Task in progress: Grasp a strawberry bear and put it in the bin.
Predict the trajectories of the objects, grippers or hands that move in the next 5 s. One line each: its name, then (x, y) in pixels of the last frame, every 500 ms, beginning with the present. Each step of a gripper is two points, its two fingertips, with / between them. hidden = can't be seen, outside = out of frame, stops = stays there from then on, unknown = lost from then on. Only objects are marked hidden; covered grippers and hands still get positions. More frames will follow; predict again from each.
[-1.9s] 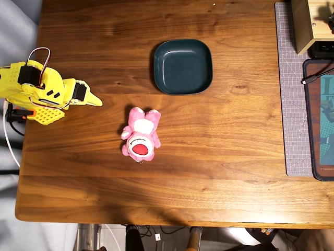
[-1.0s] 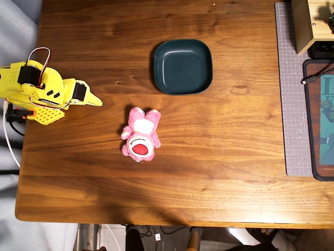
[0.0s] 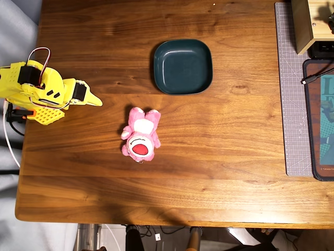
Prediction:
pink plush bear: (141, 134) (141, 134) (141, 134) (141, 134) (141, 134) (141, 134) (141, 134) (141, 134) (141, 134) (140, 134) (140, 124)
yellow robot gripper: (102, 104)/(100, 105) (102, 104)/(100, 105) (102, 102)/(100, 102) (120, 90)/(109, 92) (140, 100)/(121, 100) (159, 115)/(133, 113) (163, 133)/(134, 126) (158, 140)/(129, 132) (157, 134)/(130, 128) (155, 132)/(133, 128) (151, 119)/(134, 116)

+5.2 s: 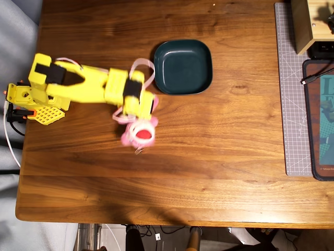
pink plush bear: (140, 119) (154, 71) (166, 39) (180, 37) (183, 46) (199, 57) (214, 67) (217, 69) stops
yellow robot gripper: (149, 113)/(134, 111) (163, 64)/(146, 67) (173, 31)/(155, 37) (189, 30)/(169, 36) (195, 39)/(173, 43) (201, 40)/(175, 48) (189, 40)/(172, 46) (171, 56)/(165, 58) (130, 71)/(127, 72) (96, 81)/(94, 82) (101, 92)/(98, 93)

